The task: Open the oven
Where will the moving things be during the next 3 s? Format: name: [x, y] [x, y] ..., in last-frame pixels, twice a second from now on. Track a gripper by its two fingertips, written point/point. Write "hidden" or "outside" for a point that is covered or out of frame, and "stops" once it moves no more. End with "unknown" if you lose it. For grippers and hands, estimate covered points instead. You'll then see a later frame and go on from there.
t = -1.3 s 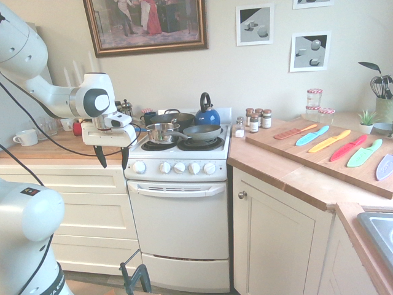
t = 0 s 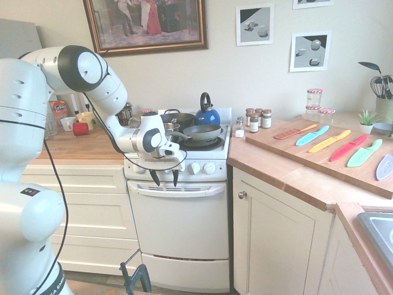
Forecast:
robot gripper: [159, 186]/[175, 186] [160, 190]/[177, 191] [158, 201]/[176, 201] [152, 199]/[171, 200] [152, 194]/[170, 194] [155, 194]/[173, 194] [158, 193]/[177, 193]

